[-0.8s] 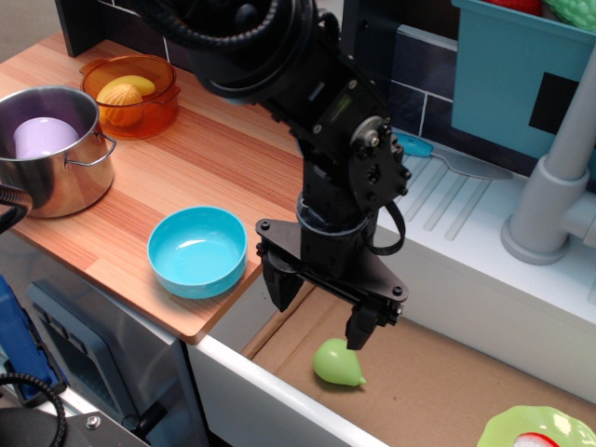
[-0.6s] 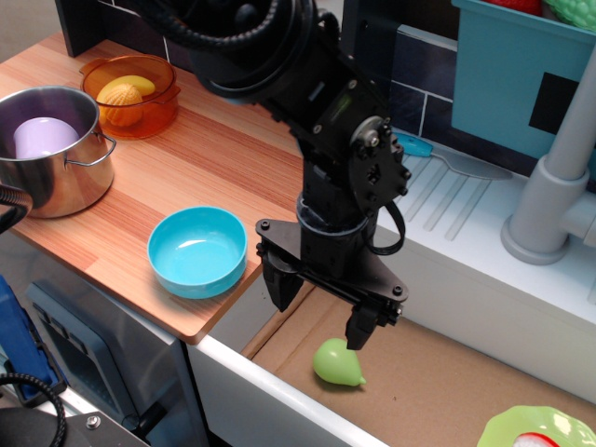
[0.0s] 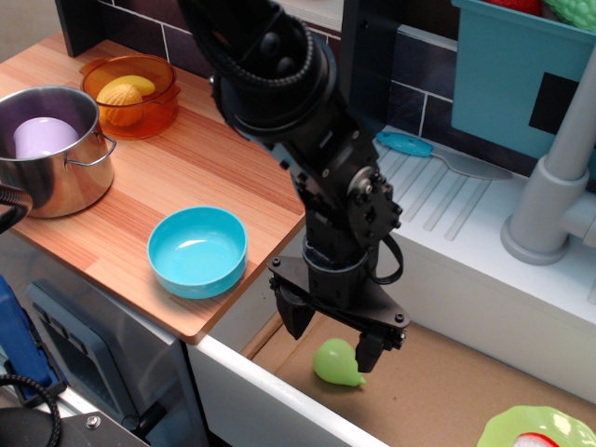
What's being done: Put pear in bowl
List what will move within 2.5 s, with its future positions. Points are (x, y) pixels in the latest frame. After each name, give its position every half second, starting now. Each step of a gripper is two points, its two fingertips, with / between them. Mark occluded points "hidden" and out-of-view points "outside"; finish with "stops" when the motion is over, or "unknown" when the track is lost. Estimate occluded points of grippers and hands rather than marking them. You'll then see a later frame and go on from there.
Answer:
green toy pear: (338, 362) (339, 362) (341, 360) (344, 359) (347, 343) (324, 298)
black robot gripper: (296, 338)/(364, 371) (305, 354)/(368, 385) (311, 359)/(366, 384) (316, 364)/(365, 383) (316, 342)/(364, 366) (290, 294)/(343, 322)

